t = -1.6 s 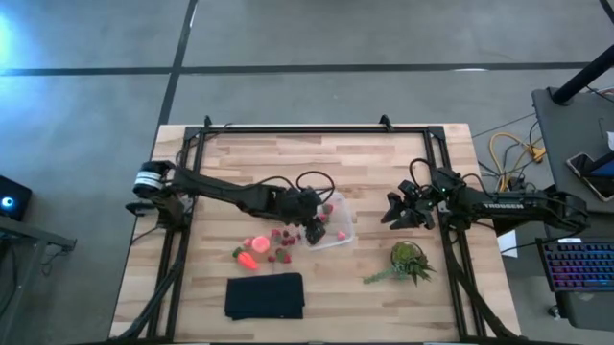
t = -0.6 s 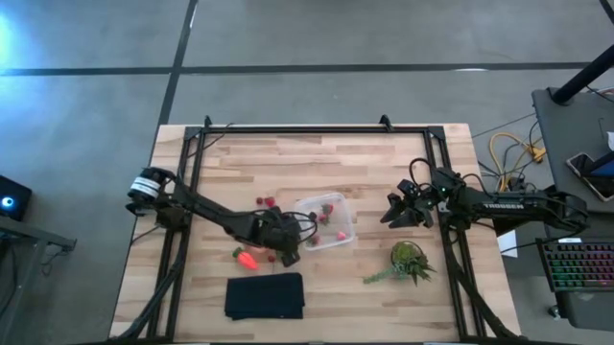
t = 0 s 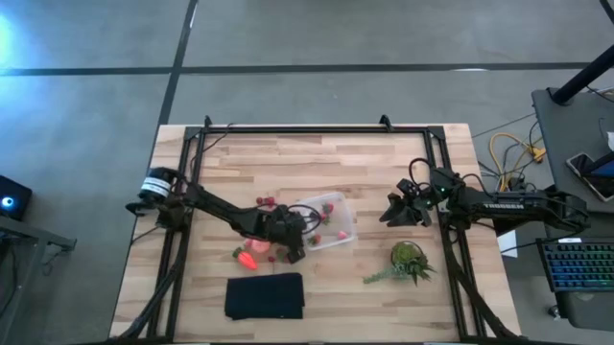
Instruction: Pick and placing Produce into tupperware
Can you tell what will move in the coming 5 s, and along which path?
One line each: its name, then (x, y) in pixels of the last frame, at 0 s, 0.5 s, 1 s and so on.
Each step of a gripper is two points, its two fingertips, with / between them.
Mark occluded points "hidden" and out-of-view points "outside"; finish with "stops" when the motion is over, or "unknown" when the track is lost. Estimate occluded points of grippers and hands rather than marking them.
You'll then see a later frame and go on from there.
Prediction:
red strawberry: (270, 201) hidden hidden hidden (270, 201) hidden hidden hidden hidden hidden (332, 234)
robot's left gripper: (302, 230)/(306, 241) (303, 233)/(305, 237) (297, 220)/(299, 225) (313, 208)/(317, 218) (255, 192)/(267, 197) (263, 201)/(274, 203) (267, 205)/(278, 207) (269, 199)/(280, 202) (271, 199)/(277, 200) (311, 185)/(315, 189) (329, 223)/(334, 230)

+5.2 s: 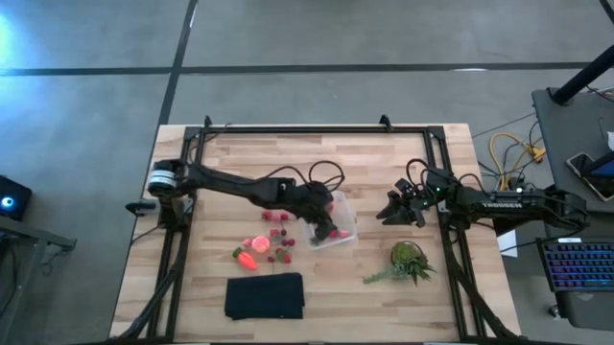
robot's left gripper: (330, 215)/(336, 226) (260, 179)/(261, 193) (258, 188)/(257, 199) (259, 190)/(258, 201) (263, 189)/(263, 200) (263, 193)/(263, 200) (264, 194)/(263, 197) (297, 186)/(297, 189) (318, 209)/(319, 220) (286, 203)/(284, 218) (287, 209)/(286, 221)

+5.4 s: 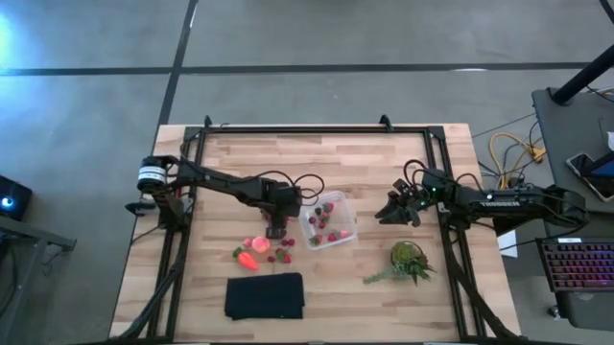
red raspberry: hidden hidden hidden (318, 212) (324, 226) stops
robot's left gripper: (287, 212)/(286, 222) (286, 213)/(286, 218) (280, 203)/(280, 207) (312, 207)/(312, 213) (275, 194)/(281, 204) (257, 206)/(266, 214) (263, 209)/(271, 217) (262, 211)/(270, 219) (265, 212)/(270, 216) (314, 200)/(316, 207) (311, 200)/(316, 212)

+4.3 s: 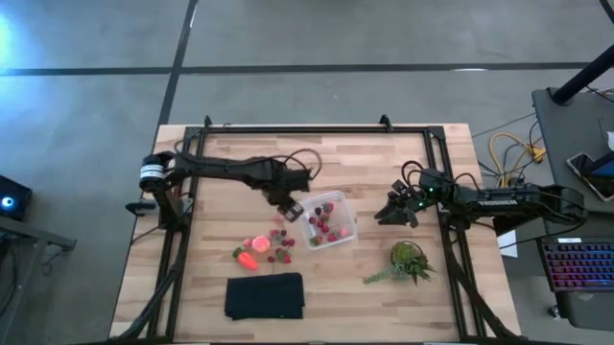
pink berry: (278, 218) hidden hidden hidden hidden hidden hidden hidden (297, 200) (304, 216) (311, 234)
robot's left gripper: (282, 200)/(287, 206) (316, 202)/(320, 211) (279, 197)/(284, 211) (267, 214)/(275, 225) (278, 214)/(281, 227) (279, 210)/(278, 224) (279, 213)/(279, 221) (281, 215)/(281, 219) (293, 199)/(294, 203) (314, 208)/(317, 216) (278, 220)/(289, 226)

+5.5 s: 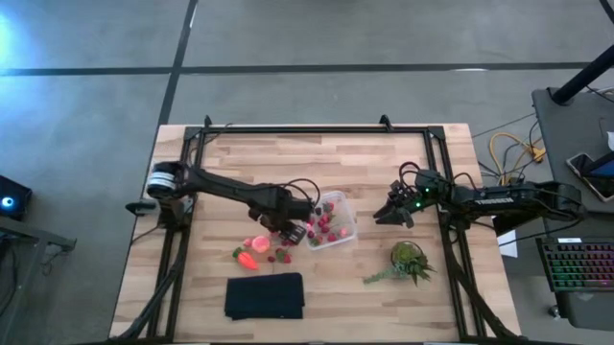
robot's left gripper: (278, 229)/(284, 234) (283, 232)/(289, 236) (298, 226)/(302, 232) (297, 225)/(301, 232) (296, 231)/(299, 239) (297, 228)/(302, 235) (295, 229)/(302, 231) (293, 228)/(301, 230) (295, 229)/(302, 230) stops

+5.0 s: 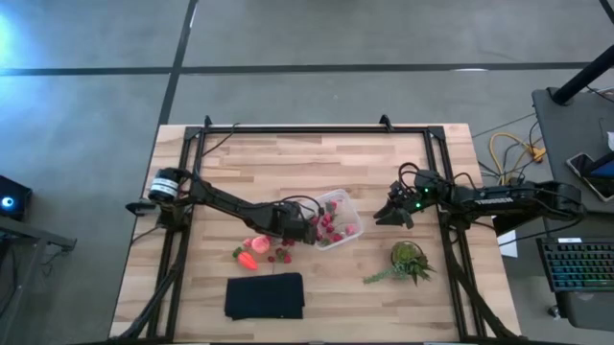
robot's left gripper: (299, 231)/(301, 231) (304, 209)/(305, 210) (329, 217)/(335, 224) (293, 234)/(294, 248) (291, 236)/(294, 249) (291, 237)/(294, 247) (293, 239)/(295, 247) (293, 237)/(295, 243) (294, 237)/(295, 241) (324, 206)/(326, 213) (306, 212)/(312, 224)

